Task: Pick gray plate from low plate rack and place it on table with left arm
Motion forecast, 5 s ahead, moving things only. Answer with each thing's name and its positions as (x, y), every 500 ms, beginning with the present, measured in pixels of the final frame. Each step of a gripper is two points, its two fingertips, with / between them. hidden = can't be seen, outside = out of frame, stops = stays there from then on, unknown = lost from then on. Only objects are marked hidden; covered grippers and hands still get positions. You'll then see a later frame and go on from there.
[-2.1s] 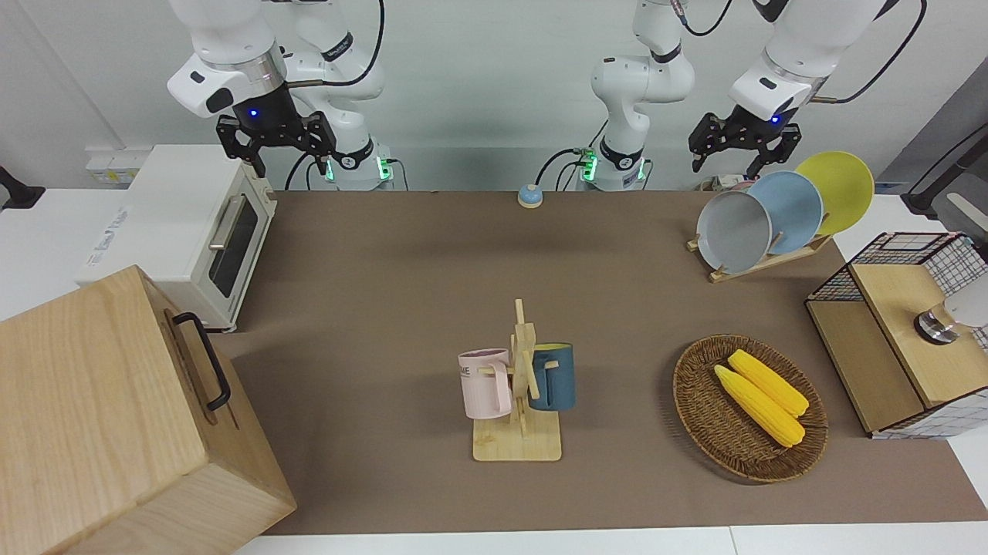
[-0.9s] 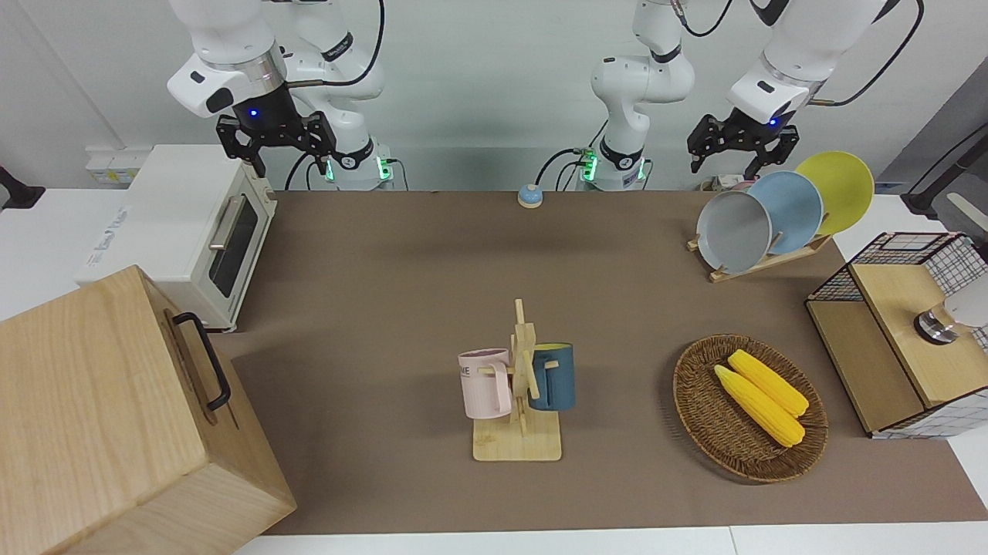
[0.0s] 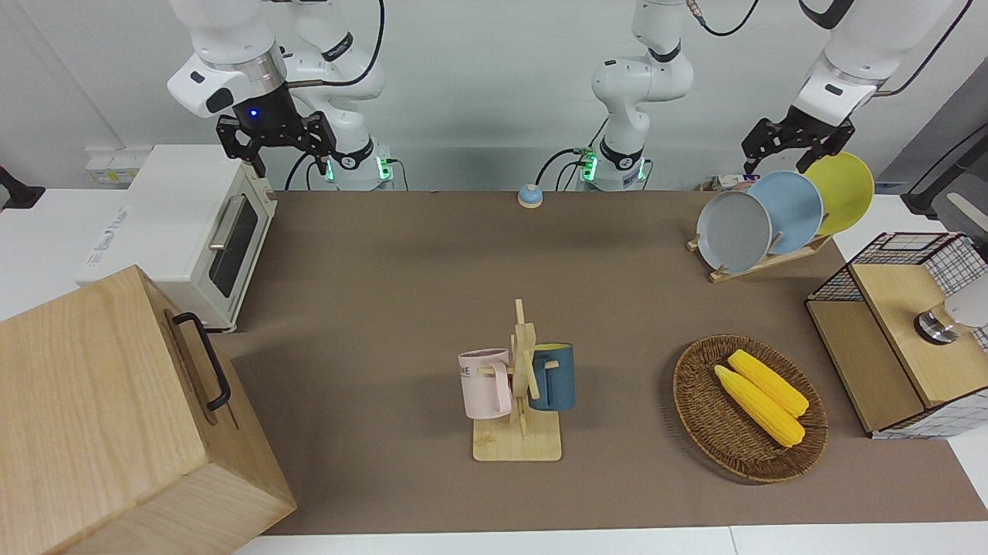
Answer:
gray plate: (733, 233) (733, 233) (733, 233) (733, 233) (733, 233) (733, 233) (733, 233) (733, 232) (737, 228) (750, 217) (754, 193)
robot's left gripper: (760, 170)/(807, 167) (766, 176)/(811, 172) (746, 192)/(788, 187) (740, 198)/(780, 192) (731, 211)/(770, 206) (729, 218)/(768, 212) (735, 221)/(758, 218) (745, 220)/(749, 220) (746, 220)/(750, 219) (765, 204)/(769, 204) (770, 179)/(774, 178)

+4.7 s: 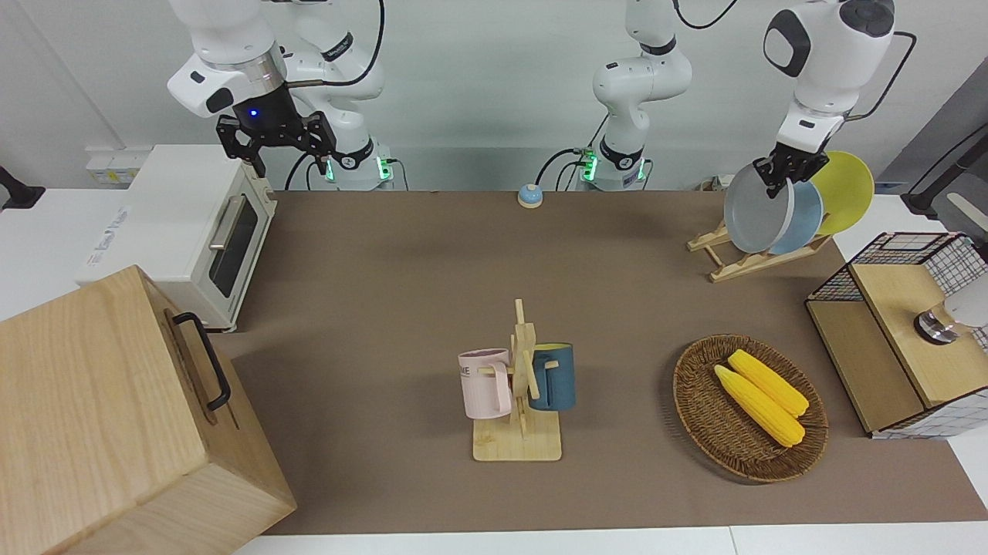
gray plate: (758, 208) (748, 181) (717, 173) (693, 171) (685, 179) (678, 187) (668, 196) (656, 205) (645, 215) (636, 225) (630, 232)
robot's left gripper: (773, 191)/(777, 191) (763, 169)/(767, 169) (732, 159)/(736, 159) (708, 165)/(711, 166) (705, 177)/(707, 178) (695, 185)/(697, 186) (686, 195)/(688, 197) (672, 204)/(675, 205) (661, 214)/(663, 215) (652, 226)/(654, 228) (646, 230)/(649, 231)

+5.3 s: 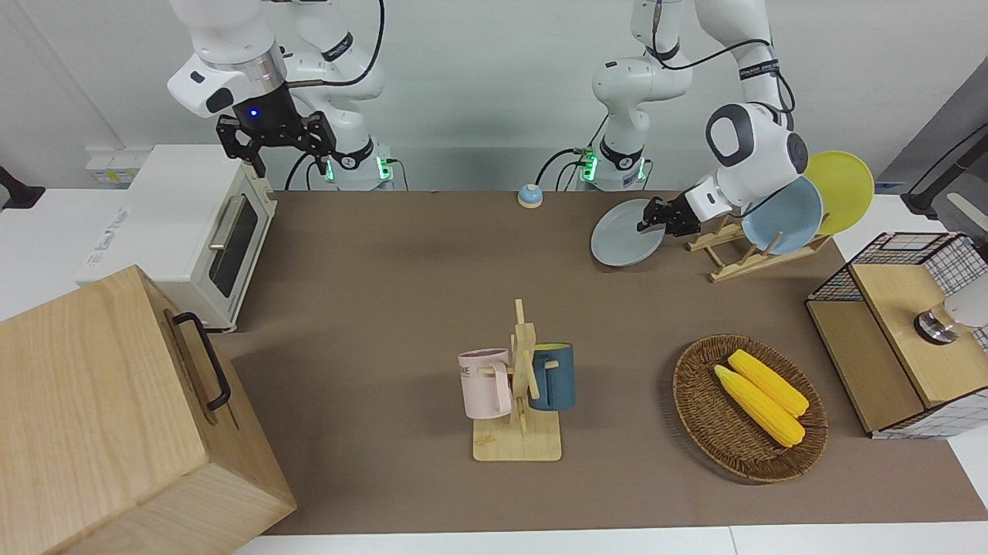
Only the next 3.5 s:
robot's left gripper: (640, 229)/(651, 235) (642, 224)/(672, 239) (655, 223)/(686, 238) (697, 206)/(735, 217) (721, 173)/(768, 182) (714, 152)/(765, 158) (683, 162)/(734, 167) (684, 182)/(734, 187)

